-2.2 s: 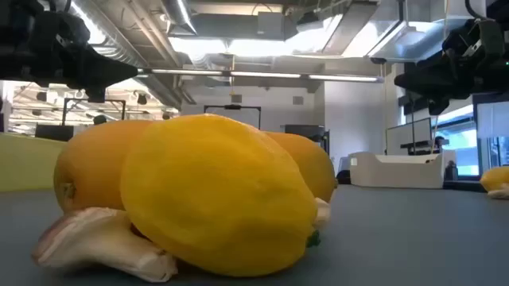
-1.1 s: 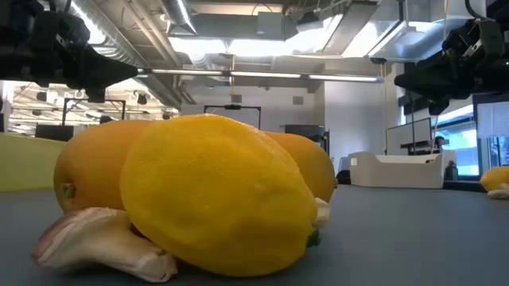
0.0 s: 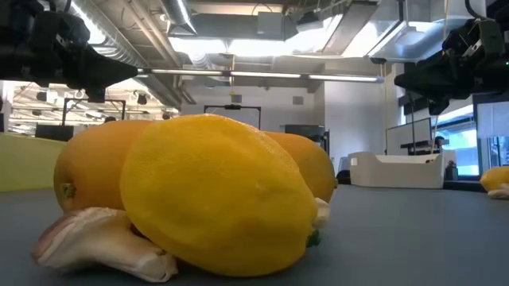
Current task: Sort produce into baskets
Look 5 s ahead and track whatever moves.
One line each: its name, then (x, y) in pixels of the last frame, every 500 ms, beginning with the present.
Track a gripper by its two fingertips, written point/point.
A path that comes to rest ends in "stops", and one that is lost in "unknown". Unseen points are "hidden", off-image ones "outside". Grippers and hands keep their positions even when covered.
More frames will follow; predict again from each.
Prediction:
robot's left gripper: (136, 71)/(136, 71) (136, 69)/(136, 68) (138, 55)/(138, 55) (139, 56)/(139, 56) (139, 66)/(139, 66) (139, 70)/(139, 70) (139, 75)/(139, 74) stops
robot's right gripper: (396, 85)/(395, 87) (394, 79)/(394, 80) (390, 70)/(390, 72) (354, 74)/(355, 75) (298, 92)/(299, 93) (268, 122)/(269, 123) (256, 139)/(259, 143) (252, 135)/(257, 139) (244, 121)/(249, 124) (259, 148)/(262, 150) (246, 161)/(251, 164)

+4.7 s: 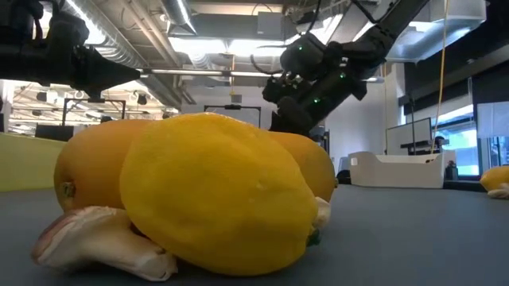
yellow lemon: hidden hidden hidden hidden hidden hidden hidden hidden hidden (265, 133) (298, 115)
robot's right gripper: (253, 155)/(257, 158) (242, 162)/(247, 164) (238, 169)/(243, 170) (241, 175)/(246, 175) (248, 186)/(254, 183) (251, 183)/(253, 182) (262, 170)/(264, 169) (228, 155)/(235, 152) (232, 180)/(236, 175) (249, 158)/(252, 156) (297, 115)/(300, 113)

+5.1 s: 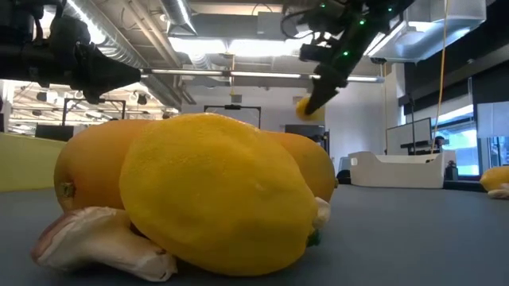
yellow lemon: (309, 109) (353, 130) hidden hidden hidden hidden hidden hidden hidden hidden hidden
robot's left gripper: (140, 77)/(140, 73) (141, 78)/(141, 75) (141, 80)/(141, 77) (141, 80)/(141, 77) (141, 80)/(141, 77) (140, 82)/(141, 77) (140, 83)/(141, 76) (140, 81)/(142, 73) (151, 68)/(152, 60) (167, 83)/(169, 76) (169, 87)/(172, 80)
robot's right gripper: (307, 113)/(311, 112) (347, 132)/(355, 130) (365, 152)/(378, 151) (363, 171)/(377, 169) (359, 175)/(377, 173) (345, 138)/(361, 138) (306, 112)/(320, 112) (280, 144)/(291, 145) (265, 162)/(273, 161) (267, 176)/(273, 175) (273, 167)/(276, 165)

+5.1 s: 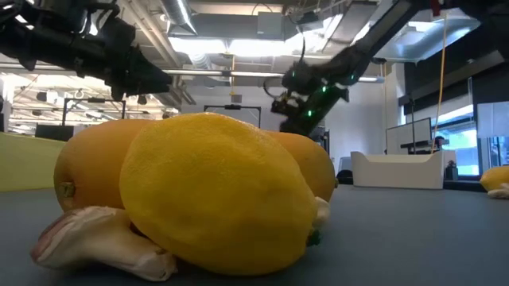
small orange fruit: hidden (236, 114) (222, 94) (225, 93) (225, 93) (222, 88) (217, 76) (213, 68) (228, 70) (266, 78) (317, 108)
robot's left gripper: (170, 87)/(173, 80) (177, 93)/(180, 87) (187, 73)/(189, 67) (192, 48)/(194, 39) (193, 47)/(193, 44) (196, 69)/(199, 56) (203, 76)/(206, 60) (207, 64)/(208, 53) (208, 63)/(208, 52) (206, 71)/(209, 57) (204, 73)/(209, 60)
robot's right gripper: (272, 158)/(275, 157) (243, 116)/(245, 118) (229, 100)/(232, 103) (231, 98)/(235, 101) (231, 99)/(235, 101) (228, 92)/(232, 95) (219, 74)/(222, 79) (218, 71)/(221, 76) (222, 71)/(225, 76) (273, 82)/(277, 84) (323, 110)/(327, 109)

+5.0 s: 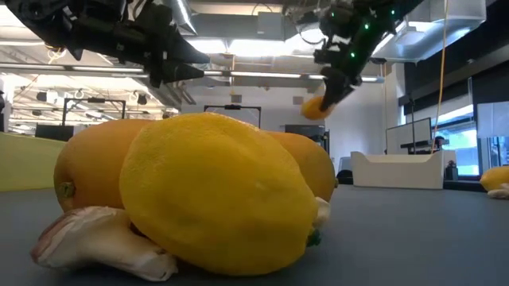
small orange fruit: (317, 108) (344, 121) (358, 136) (372, 150) (375, 155) (379, 169) hidden hidden hidden hidden hidden
robot's left gripper: (204, 73)/(209, 60) (204, 73)/(209, 60) (203, 78)/(208, 67) (203, 77)/(208, 66) (203, 76)/(209, 66) (203, 76)/(208, 67) (203, 77)/(208, 68) (203, 79)/(208, 68) (207, 102)/(214, 93) (210, 111)/(217, 103) (210, 111)/(217, 103)
robot's right gripper: (323, 110)/(327, 109) (347, 121)/(354, 121) (360, 133)/(366, 131) (376, 150)/(383, 149) (375, 155)/(381, 156) (374, 160)/(385, 162) (341, 128)/(351, 135) (298, 104)/(304, 112) (297, 121)/(302, 126) (287, 127)/(294, 135) (281, 147)/(286, 154)

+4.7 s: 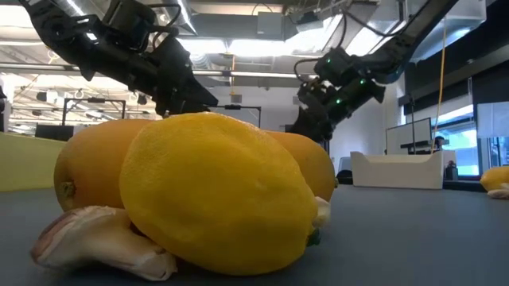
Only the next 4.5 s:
large yellow-orange fruit: hidden hidden hidden hidden hidden hidden (315, 137) (367, 125) (394, 143) (405, 153)
robot's right gripper: (283, 141)/(290, 149) (279, 157)/(284, 161) (279, 160)/(284, 164) (277, 159)/(284, 165) (273, 166)/(278, 169) (276, 159)/(282, 162) (312, 134)/(321, 132) (360, 124)/(374, 118) (382, 142)/(402, 137) (391, 159)/(411, 151)

